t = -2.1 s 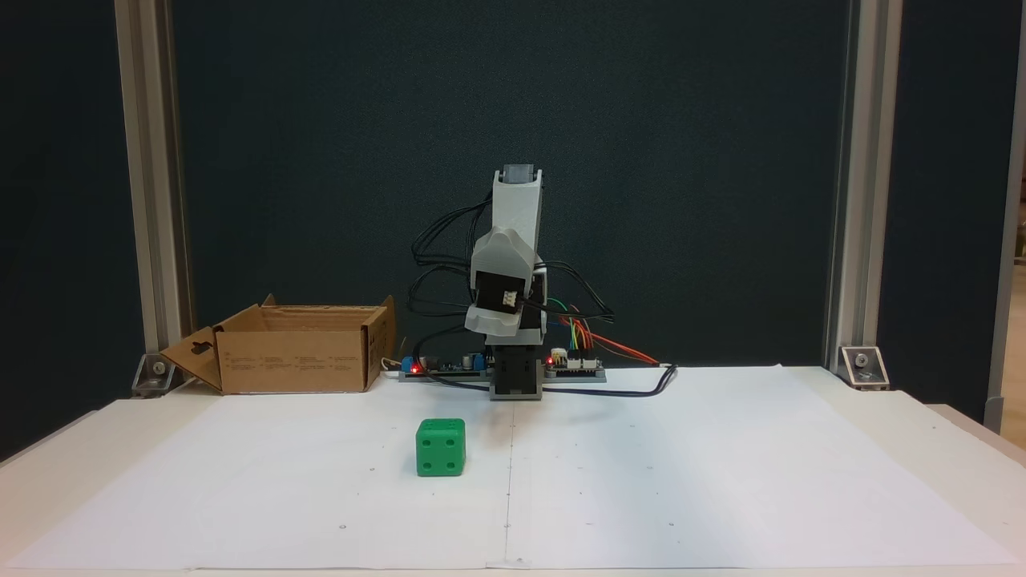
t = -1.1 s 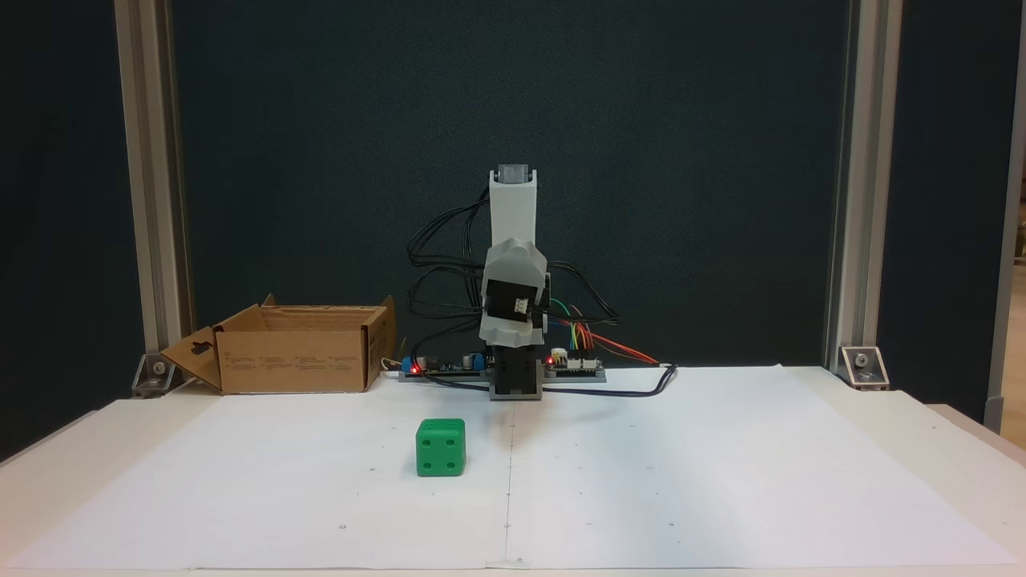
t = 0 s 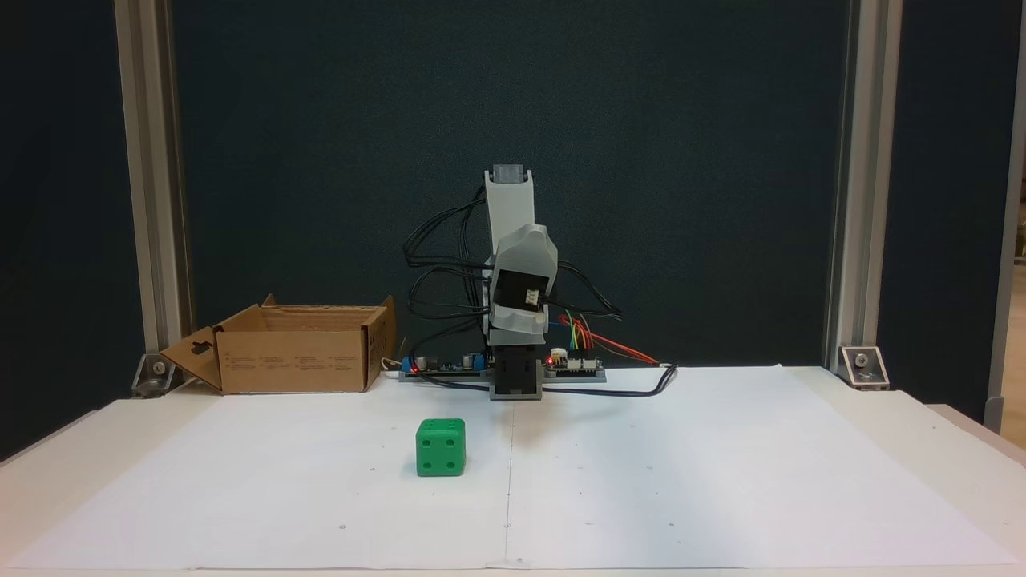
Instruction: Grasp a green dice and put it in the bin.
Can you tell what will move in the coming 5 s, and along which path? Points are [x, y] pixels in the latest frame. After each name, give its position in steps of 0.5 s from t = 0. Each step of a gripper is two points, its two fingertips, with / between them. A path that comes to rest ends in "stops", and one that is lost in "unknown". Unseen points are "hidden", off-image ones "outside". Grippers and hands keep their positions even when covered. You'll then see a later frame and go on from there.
gripper: [543, 231]/[533, 298] [549, 244]/[537, 312] [499, 286]/[497, 340] [468, 302]/[483, 323] [437, 305]/[463, 314] [413, 327]/[444, 330] [430, 342]/[445, 340] [440, 375]/[452, 363] [441, 405]/[453, 388] [440, 426]/[450, 408] [434, 446]/[445, 427]

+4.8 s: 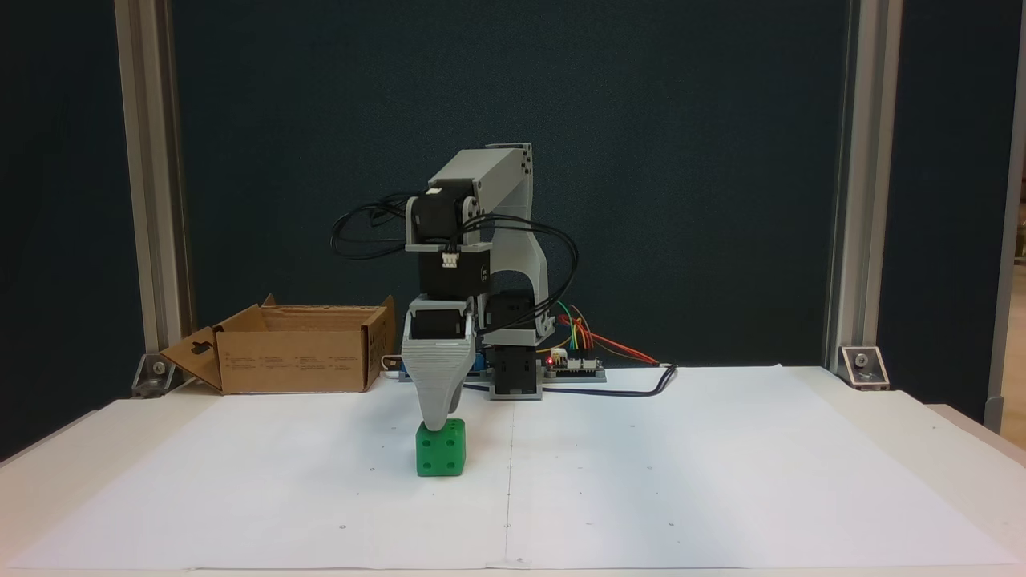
green dice: [441, 447] [441, 447] [441, 447] [441, 447] [441, 447] [441, 447] [441, 438] [442, 392] [446, 316] [416, 259] [326, 244]
gripper: [435, 441]/[446, 422] [436, 450]/[447, 430] [438, 466]/[449, 444] [439, 482]/[450, 457] [437, 485]/[446, 460] [426, 485]/[437, 461] [429, 485]/[438, 466] [430, 484]/[435, 474] [429, 332]/[438, 334] [372, 284]/[394, 288] [284, 226]/[308, 238]

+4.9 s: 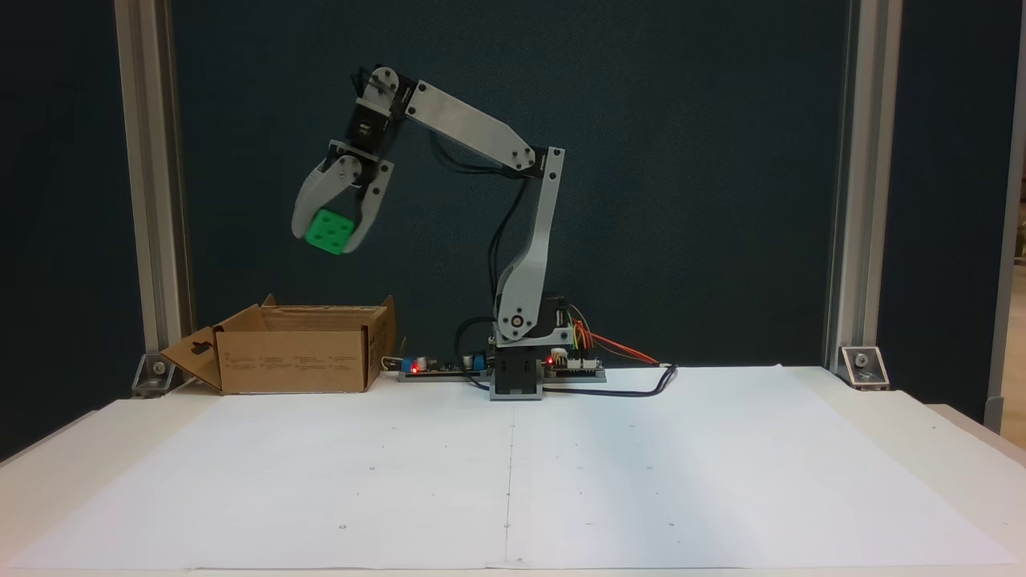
green dice: [330, 231] [308, 297] hidden hidden hidden hidden hidden hidden hidden hidden hidden
gripper: [281, 223]/[308, 236] [273, 299]/[298, 305] [246, 301]/[292, 314] [163, 124]/[205, 179] [392, 103]/[415, 177] [492, 238]/[499, 291] [478, 170]/[484, 247] [483, 172]/[485, 249] [490, 207]/[491, 278] [492, 217]/[492, 287] [492, 221]/[492, 289]

